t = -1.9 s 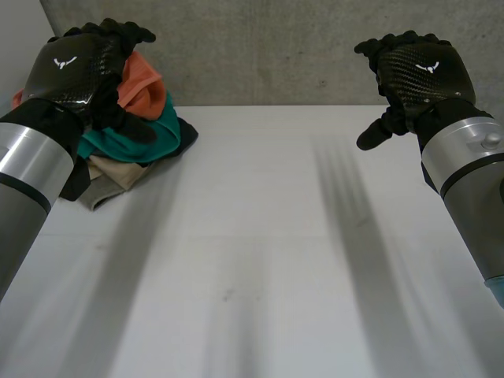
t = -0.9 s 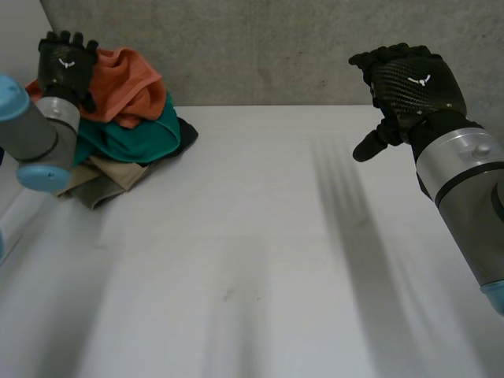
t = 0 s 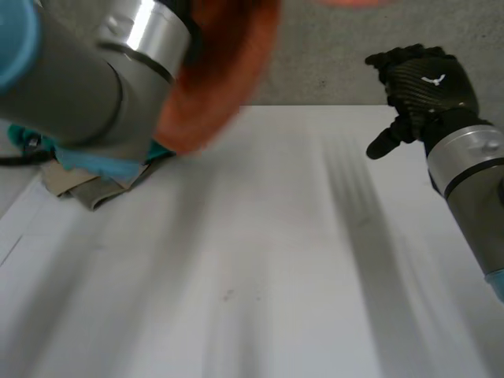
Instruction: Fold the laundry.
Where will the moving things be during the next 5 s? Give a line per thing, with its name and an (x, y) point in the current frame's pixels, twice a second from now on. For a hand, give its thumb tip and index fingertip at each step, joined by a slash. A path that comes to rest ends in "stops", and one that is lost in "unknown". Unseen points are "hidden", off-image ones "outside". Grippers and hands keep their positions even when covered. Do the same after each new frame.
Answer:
orange towel: (228, 51) (303, 227) (303, 226) (303, 226) (303, 226) (303, 226) (303, 224) (319, 211) (313, 232) (313, 241) (313, 250)
green towel: (101, 128) (101, 128) (98, 126) (69, 114) (81, 117) (85, 118) stops
black garment: (114, 135) (114, 135) (114, 135) (93, 126) (99, 127) stops
beige garment: (96, 169) (96, 169) (94, 169) (75, 159) (78, 161) stops
grey towel: (114, 181) (114, 181) (113, 180) (94, 172) (96, 175) (96, 176) (96, 176) hidden (96, 176) stops
left robot hand: outside (255, 170)/(274, 94) (161, 165)/(180, 120) (106, 154)/(109, 122) (174, 198)/(194, 146) (233, 249)/(258, 206) (254, 252)/(272, 228) (227, 126)/(253, 71) (169, 72)/(168, 38) (186, 182)/(195, 139) (203, 291)/(223, 240)
right robot hand: (370, 154)/(366, 61) (396, 146)/(398, 54) (379, 183)/(371, 102) (376, 200)/(366, 122) (391, 235)/(353, 159) (380, 250)/(340, 195) (364, 243)/(335, 208) (398, 110)/(380, 79) (283, 169)/(266, 138) (352, 215)/(328, 169) (421, 260)/(390, 199)

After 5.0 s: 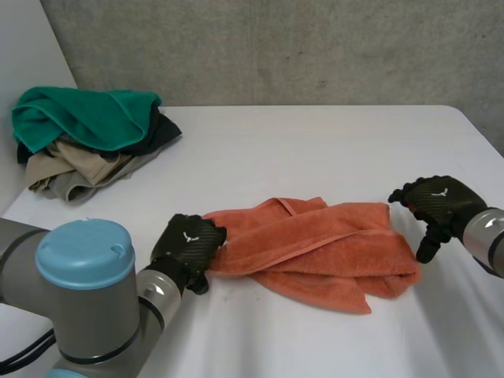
orange towel: (313, 250) (308, 142) (306, 72) (318, 165) (323, 204) (316, 187) (306, 161) (309, 157) (316, 126) (300, 121) (301, 227)
left robot hand: (203, 291)/(223, 240) outside outside (154, 150)/(160, 121) (152, 197)/(160, 166) (132, 176)/(139, 147) (103, 142)/(108, 119) (103, 122)/(110, 102) (123, 96)/(128, 75) (107, 143)/(115, 118) (117, 242)/(136, 217)
right robot hand: (421, 260)/(390, 199) (452, 116)/(430, 89) (456, 37)/(444, 28) (402, 196)/(373, 144) (404, 226)/(359, 178) outside outside outside (500, 103)/(493, 80) (491, 148)/(478, 119) (482, 243)/(457, 214)

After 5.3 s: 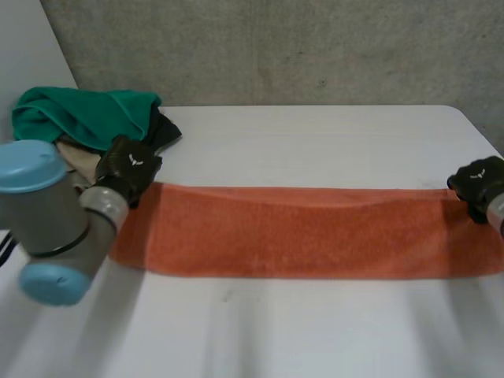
orange towel: (309, 232) (311, 229) (312, 225) (313, 223) (313, 223) (332, 229) (324, 233) (283, 232) (277, 233) (262, 238) (262, 238)
left robot hand: (140, 197)/(156, 173) (152, 198)/(170, 158) (163, 200)/(183, 143) (167, 200)/(188, 131) (169, 203)/(189, 131) (168, 201)/(188, 126) (158, 193)/(176, 114) (168, 192)/(185, 111) (194, 199)/(217, 118) (194, 197)/(217, 113) (227, 200)/(262, 117)
right robot hand: (476, 219)/(450, 187) (483, 232)/(459, 196) (490, 244)/(468, 206) (495, 252)/(473, 211) (483, 267)/(471, 235) outside outside (280, 275)/(245, 235) (332, 273)/(302, 215) (256, 272)/(209, 209) (279, 275)/(245, 209)

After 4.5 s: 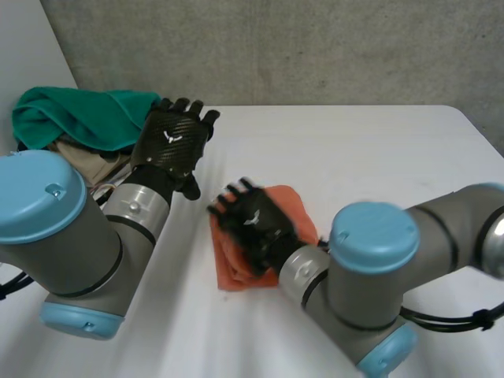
orange towel: (262, 238) (262, 238) (262, 239) (262, 239) (344, 204) (426, 168) (465, 156) (476, 160) (482, 163) stops
green towel: (85, 118) (85, 118) (85, 118) (85, 118) (85, 118) (85, 118) (85, 118) (85, 118) (85, 102) (86, 62) (179, 136)
left robot hand: (194, 197)/(217, 113) (227, 200)/(262, 117) (259, 204)/(307, 122) (291, 207)/(352, 126) (307, 205)/(377, 117) (324, 203)/(402, 108) (265, 173)/(327, 83) (155, 125)/(185, 47) (89, 97)/(100, 26) outside outside
right robot hand: (256, 272)/(209, 209) (279, 275)/(245, 209) (302, 277)/(280, 209) (324, 280)/(315, 209) (389, 226)/(386, 174) (454, 171)/(457, 140) (466, 172)/(463, 135) (442, 208)/(424, 150) (428, 230)/(401, 158) (430, 229)/(403, 156) (419, 234)/(395, 160)

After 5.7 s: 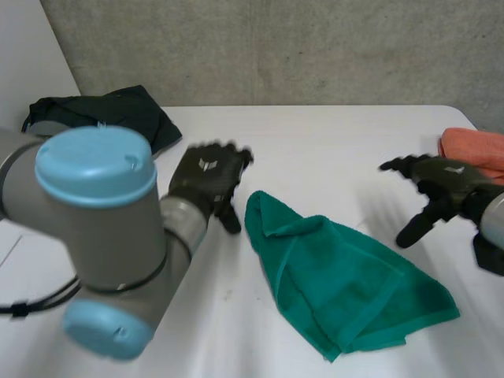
green towel: (340, 280) (342, 267) (354, 264) (319, 205) (311, 55) (291, 159) (283, 201) (285, 201) (287, 201) (293, 191) (305, 195)
left robot hand: (236, 231)/(250, 155) (268, 272)/(270, 205) (317, 282)/(313, 228) (211, 160)/(215, 134) outside (191, 217)/(214, 162) (171, 241)/(190, 189) (161, 247)/(174, 207) (167, 230)/(176, 206) (158, 196)/(165, 179) (110, 151)/(121, 132)
right robot hand: (400, 243)/(380, 168) (355, 210)/(345, 174) (350, 191)/(343, 167) (441, 158)/(421, 132) (445, 16)/(441, 0) (398, 168)/(385, 141) (380, 231)/(364, 198) (390, 229)/(372, 194) (406, 224)/(385, 185) (412, 196)/(397, 167) (473, 154)/(450, 128)

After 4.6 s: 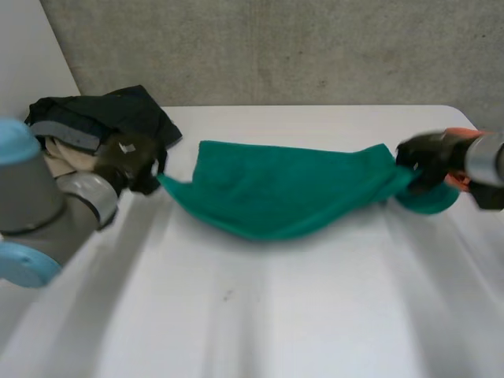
green towel: (295, 187) (307, 197) (295, 28) (293, 128) (292, 198) (297, 240) (296, 228) (297, 222) (298, 221) (322, 223) (358, 226)
left robot hand: (154, 187)/(161, 170) (98, 142)/(110, 122) outside outside (151, 216)/(166, 189) (122, 297)/(147, 278) (165, 217)/(182, 195) (180, 172)/(205, 126) (176, 196)/(203, 129) (175, 211)/(201, 143) (169, 211)/(195, 142)
right robot hand: (413, 187)/(399, 162) (488, 146)/(463, 120) outside outside (422, 234)/(404, 202) (471, 269)/(438, 242) (444, 211)/(422, 184) (454, 168)/(436, 112) (456, 233)/(433, 191) (476, 217)/(463, 192) (502, 185)/(501, 160)

